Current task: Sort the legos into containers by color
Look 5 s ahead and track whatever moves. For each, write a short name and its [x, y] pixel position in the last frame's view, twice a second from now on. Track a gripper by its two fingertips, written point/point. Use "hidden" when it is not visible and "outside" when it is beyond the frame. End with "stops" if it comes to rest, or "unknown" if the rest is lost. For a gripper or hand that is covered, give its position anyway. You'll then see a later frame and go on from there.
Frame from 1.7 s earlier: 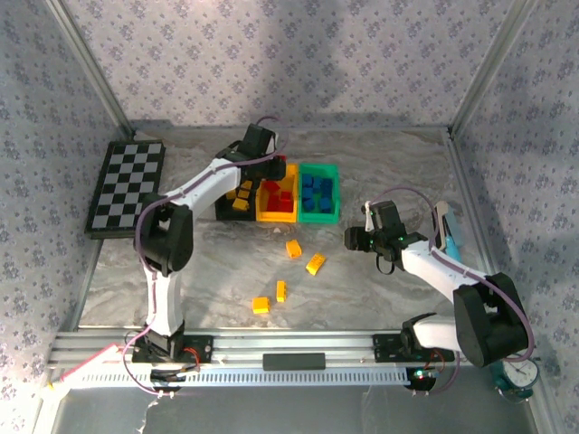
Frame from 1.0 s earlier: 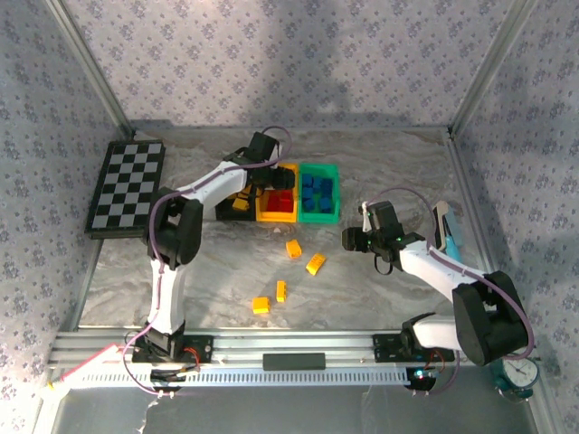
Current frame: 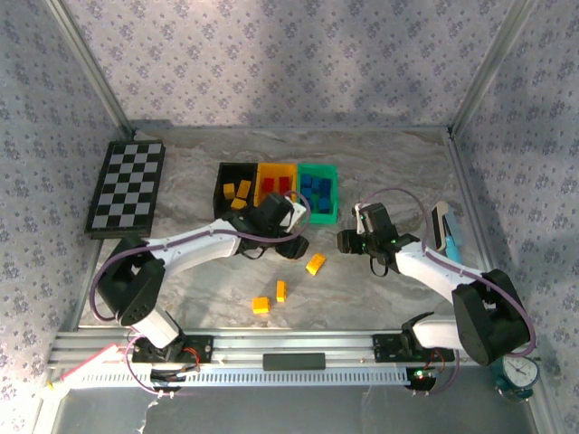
robot's left gripper: [286, 235]/[303, 246] [284, 246]/[302, 259] [287, 249]/[306, 262] [286, 245]/[304, 257] [292, 244]/[303, 251] [276, 225]/[288, 231] [228, 186]/[242, 188] [229, 174]/[242, 175] [229, 180]/[249, 180] [254, 210]/[274, 217] [275, 221]/[294, 232]

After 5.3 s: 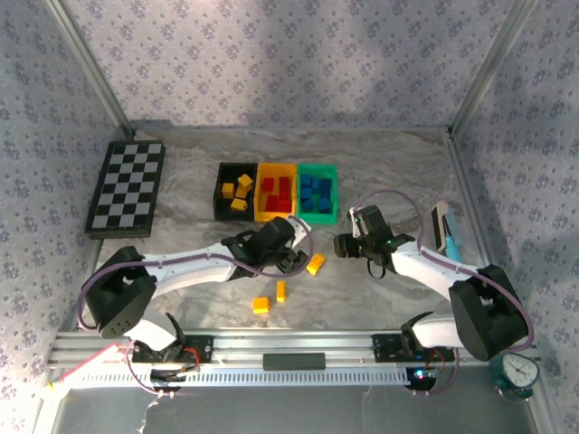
long yellow lego brick: [315, 264] [315, 264] hidden hidden [311, 251] [309, 249] [309, 249] [308, 245] [305, 235] hidden hidden
robot's left gripper: [288, 239]/[304, 255] [310, 256]/[320, 275] [313, 259]/[323, 278] [302, 251]/[317, 266] [294, 244]/[309, 255] [296, 245]/[308, 253] [299, 247]/[305, 251] [300, 245]/[305, 248] [298, 236]/[301, 238] [257, 202]/[261, 203] [224, 181]/[229, 181]

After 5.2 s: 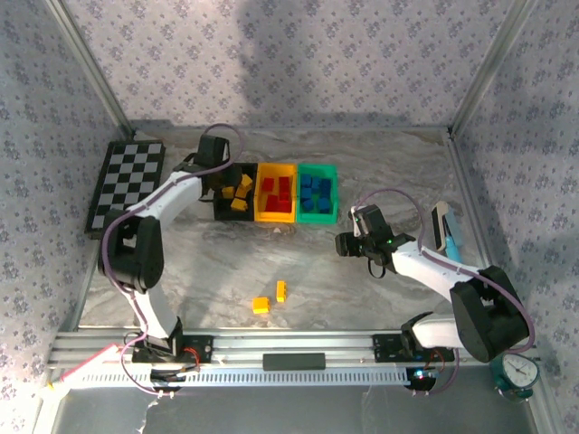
narrow yellow lego brick: [280, 291] [280, 291] [280, 291] [280, 291] [280, 291] [280, 291] [280, 291] [281, 292] [280, 280] [279, 270] hidden
robot's left gripper: [221, 176]/[235, 175] [230, 196]/[248, 195] [257, 220]/[274, 224] [279, 242]/[294, 252] [282, 259]/[295, 270] [275, 270]/[289, 282] [274, 278]/[287, 289] [280, 285]/[288, 292] [284, 274]/[288, 279] [278, 258]/[282, 261] [257, 228]/[261, 230]

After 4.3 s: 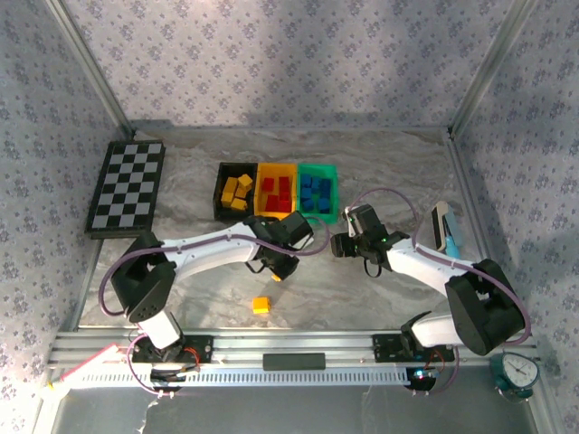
narrow yellow lego brick: [279, 270] hidden hidden hidden [234, 182] [235, 184] hidden [235, 184] stops
robot's left gripper: [283, 265]/[287, 269] [265, 239]/[269, 242] [242, 201]/[246, 202] [229, 180]/[232, 180] [231, 173]/[236, 173] [226, 175]/[241, 176] [231, 195]/[247, 196] [238, 224]/[254, 227] [246, 250]/[260, 253] [243, 283]/[259, 285] [248, 291]/[271, 296]

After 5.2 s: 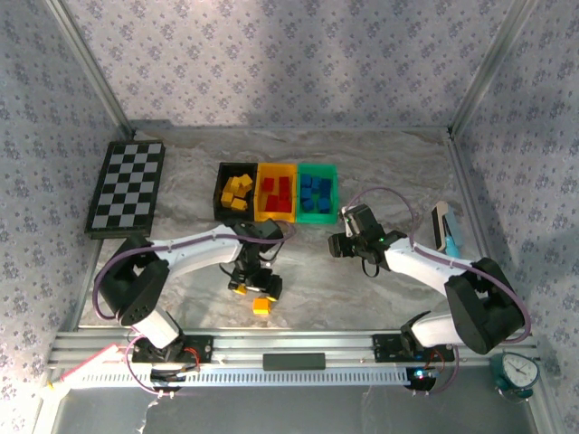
square yellow lego brick: [261, 306] [261, 306] [261, 306] [259, 303] [249, 267] hidden [243, 198] stops
robot's left gripper: [247, 293]/[272, 298] [250, 298]/[276, 304] [252, 299]/[272, 304] [254, 299]/[268, 303] [246, 267]/[260, 268] [225, 193]/[239, 192] [226, 184]/[248, 182] [216, 194]/[240, 191] [169, 224]/[200, 213] [140, 230]/[171, 216] [162, 217]/[193, 212]
robot's right gripper: [334, 244]/[352, 240] [334, 244]/[352, 240] [334, 243]/[352, 240] [334, 244]/[352, 240] [333, 244]/[351, 240] [334, 243]/[352, 240] [335, 242]/[354, 239] [335, 243]/[354, 239] [340, 240]/[359, 237] [392, 208]/[428, 216] [404, 212]/[435, 221]

